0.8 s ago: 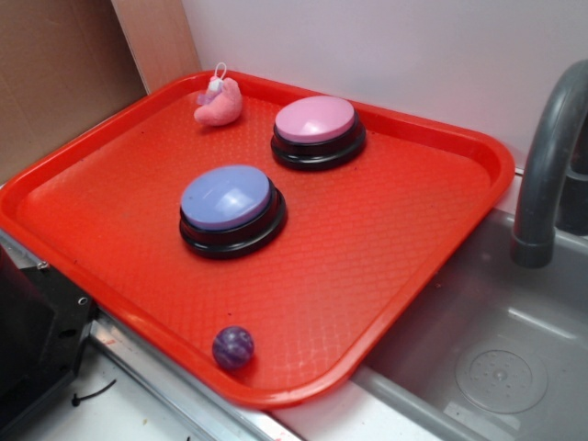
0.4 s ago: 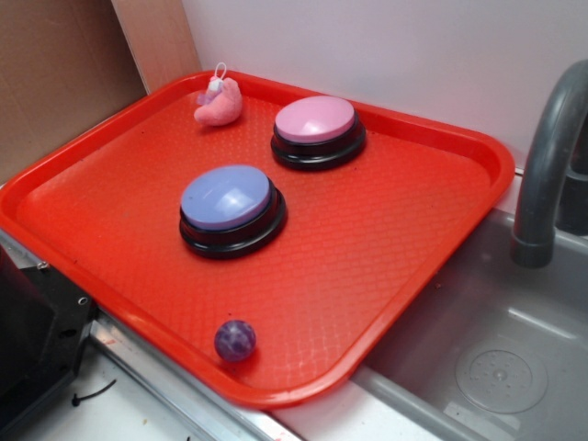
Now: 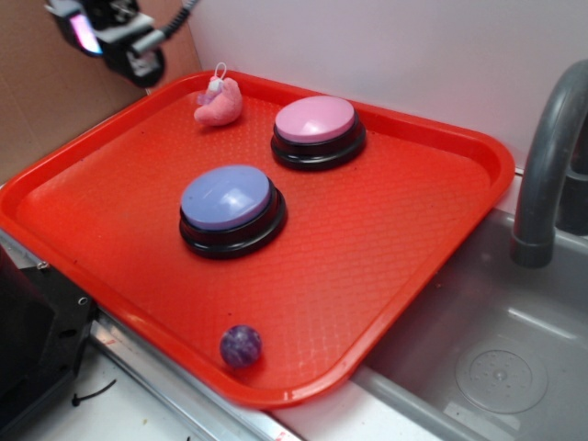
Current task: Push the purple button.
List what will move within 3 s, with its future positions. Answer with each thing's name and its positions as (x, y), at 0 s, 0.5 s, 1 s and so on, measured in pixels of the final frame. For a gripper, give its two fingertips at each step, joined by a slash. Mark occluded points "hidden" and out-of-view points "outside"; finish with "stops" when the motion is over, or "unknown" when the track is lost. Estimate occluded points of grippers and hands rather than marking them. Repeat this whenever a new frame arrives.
purple marbled ball: (241, 346) (248, 354) (253, 359) stops
robot's right gripper: (109, 68)/(151, 90) (208, 137)/(245, 168) (213, 170)/(246, 200) (213, 174)/(246, 205) (195, 150)/(229, 181) (182, 127)/(217, 158) (173, 114)/(209, 145)

